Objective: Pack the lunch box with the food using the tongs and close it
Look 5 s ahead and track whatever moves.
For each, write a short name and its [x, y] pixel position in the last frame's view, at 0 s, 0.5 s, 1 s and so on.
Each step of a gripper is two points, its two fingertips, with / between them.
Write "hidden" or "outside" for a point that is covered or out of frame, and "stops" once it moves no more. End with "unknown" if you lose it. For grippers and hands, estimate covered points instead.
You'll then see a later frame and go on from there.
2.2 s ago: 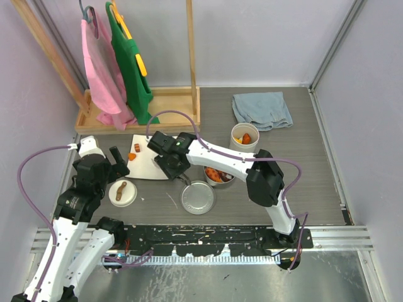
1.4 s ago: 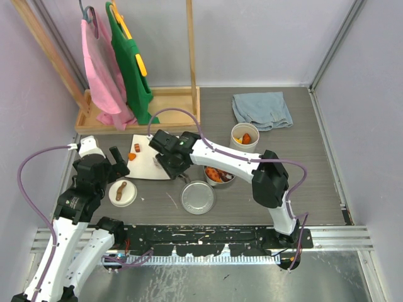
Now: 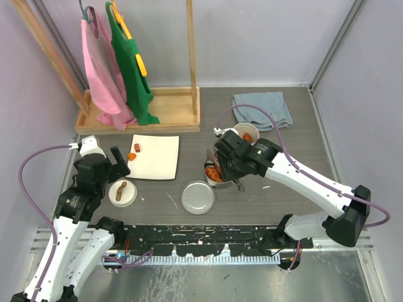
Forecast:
metal tongs: [225, 171] [227, 168] [204, 157] [165, 162] [152, 159] [150, 158] [151, 158] [151, 158] [152, 160] [166, 166] [195, 164]
pale pink meat piece: [213, 157] [217, 166] [218, 168] [218, 168] [218, 169] hidden hidden hidden hidden hidden [218, 169]
reddish-brown meat piece: [137, 148] [137, 148] [137, 148] [137, 148] [137, 148] [137, 148] [137, 148] [138, 147] [139, 147] hidden [181, 147]
robot's right gripper: [224, 177]/[232, 174] [227, 177]/[238, 173] [202, 165]/[212, 162] [164, 170]/[173, 166] [150, 165]/[159, 160] [149, 164]/[158, 159] [151, 165]/[158, 161] [151, 165]/[158, 161] [153, 167]/[159, 164] [164, 171]/[169, 169] [195, 169]/[201, 167]

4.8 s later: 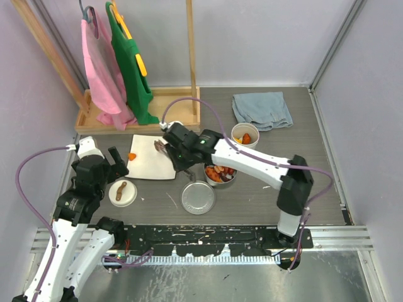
metal tongs: [174, 161] [229, 169] [237, 177] [209, 163] [160, 162] [155, 163] [149, 164] [148, 165] [155, 167] [171, 164] [223, 164]
reddish-brown meat piece: [159, 145] [215, 149] [220, 167] hidden [220, 167] hidden hidden hidden hidden [220, 167] hidden
orange food piece: [132, 156] [132, 156] [132, 156] [132, 156] [132, 156] [132, 156] [133, 156] [135, 156] [142, 157] [157, 153] [212, 147]
robot's right gripper: [176, 167]/[182, 165] [227, 175]/[233, 173] [241, 188]/[249, 185] [207, 168]/[216, 165] [158, 170]/[166, 165] [148, 169]/[156, 164] [146, 170]/[154, 165] [147, 172]/[154, 168] [157, 174]/[163, 170] [172, 171]/[179, 167] [220, 171]/[228, 169]

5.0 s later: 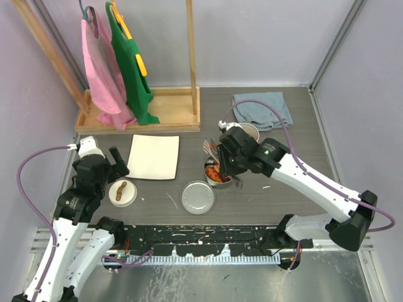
metal tongs: [224, 164] [229, 172] [230, 173] [248, 148] [274, 150] [292, 159] [291, 166] [289, 169] stops
orange food piece: [213, 147] [218, 156] [218, 159] stops
robot's left gripper: [99, 170]/[123, 161] [100, 170]/[123, 161] [100, 170]/[123, 161] [100, 170]/[123, 161] [100, 170]/[124, 161] [100, 170]/[124, 161] [100, 170]/[124, 161] [101, 170]/[125, 161] [105, 170]/[128, 162] [139, 175]/[158, 169] [165, 193]/[182, 191]
robot's right gripper: [221, 171]/[228, 169] [227, 180]/[235, 178] [226, 178]/[237, 176] [242, 152]/[253, 152] [272, 150]/[285, 153] [283, 169]/[294, 175] [283, 168]/[294, 176] [277, 171]/[293, 181] [279, 167]/[296, 179] [254, 155]/[268, 164] [232, 163]/[244, 170]

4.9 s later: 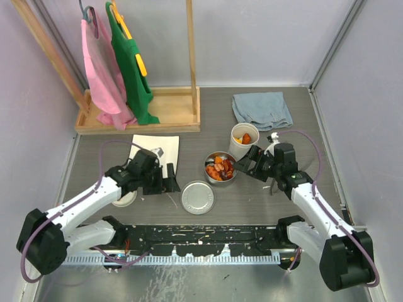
round metal lid: [198, 198] [198, 198] [194, 201] [191, 201] [190, 197] [190, 189] [189, 186] [189, 185] [188, 183] [190, 180] [199, 166]
round metal lunch box: [221, 169] [219, 169] [212, 170] stops
robot's left gripper: [161, 191]/[179, 189] [172, 198]/[187, 196] [176, 199]/[181, 198] [176, 199]/[177, 199] [173, 193]/[174, 193] [172, 186]/[173, 186] [172, 185]/[173, 185] [171, 183]/[172, 183] [173, 183]/[173, 183] [172, 183]/[175, 183] [175, 180]/[182, 180]
robot's right gripper: [233, 165]/[246, 172] [226, 160]/[236, 167] [218, 172]/[228, 177] [219, 176]/[230, 181] [217, 167]/[228, 170] [204, 179]/[211, 178] [201, 182]/[207, 181] [201, 178]/[207, 179] [198, 177]/[200, 177] [196, 175]/[199, 174] [204, 165]/[207, 164]

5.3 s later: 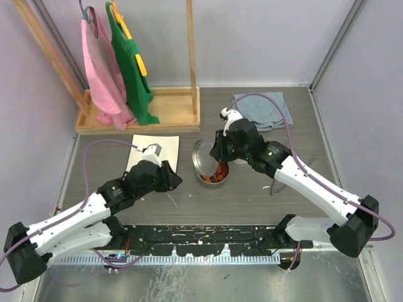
round metal lid: [205, 158] [218, 150] hidden [225, 164] [242, 172] [258, 179] [257, 178] [255, 172] [253, 163] [247, 158] [240, 159]
tall white food cup: [244, 143] [244, 143] [244, 143] [244, 143] [244, 143] [244, 143] [244, 143] [241, 139] [238, 134] stops
robot's left gripper: [173, 179]/[181, 179] [168, 179]/[176, 178] [157, 180]/[167, 175] [154, 179]/[163, 173] [156, 180]/[167, 174] [175, 168]/[189, 164] [198, 174]/[212, 175] [203, 172]/[217, 173] [207, 165]/[222, 166] [211, 153]/[226, 150] [224, 155]/[231, 153]
robot's right gripper: [211, 153]/[215, 152] [220, 147]/[224, 145] [219, 148]/[222, 146] [217, 157]/[219, 154] [212, 160]/[221, 154] [260, 169]/[274, 175] [269, 176]/[279, 182] [270, 175]/[272, 177] [271, 172]/[271, 172] [262, 163]/[262, 163] [256, 162]/[256, 162]

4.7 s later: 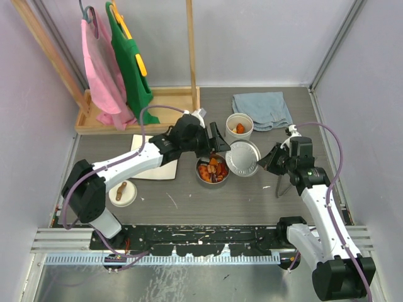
round metal lid: [243, 158] [239, 160] [233, 161] hidden hidden [213, 152] [213, 153] [214, 154] [216, 162] [219, 166] [220, 167]
robot's left gripper: [216, 152]/[230, 148] [226, 154]/[230, 153] [224, 154]/[226, 154] [203, 148]/[205, 149] [199, 150]/[201, 152] [207, 149]/[208, 151] [214, 152]/[215, 154] [216, 156]/[218, 160] [212, 165]/[216, 173] [204, 174]/[213, 189] [198, 178]/[212, 198]
robot's right gripper: [259, 163]/[259, 163] [255, 162]/[255, 162] [252, 160]/[254, 160] [245, 157]/[251, 159] [232, 143]/[238, 150] [219, 144]/[224, 153] [219, 146]/[221, 151] [220, 149]/[222, 152] [221, 158]/[223, 160] [222, 162]/[224, 164] [223, 163]/[224, 164]

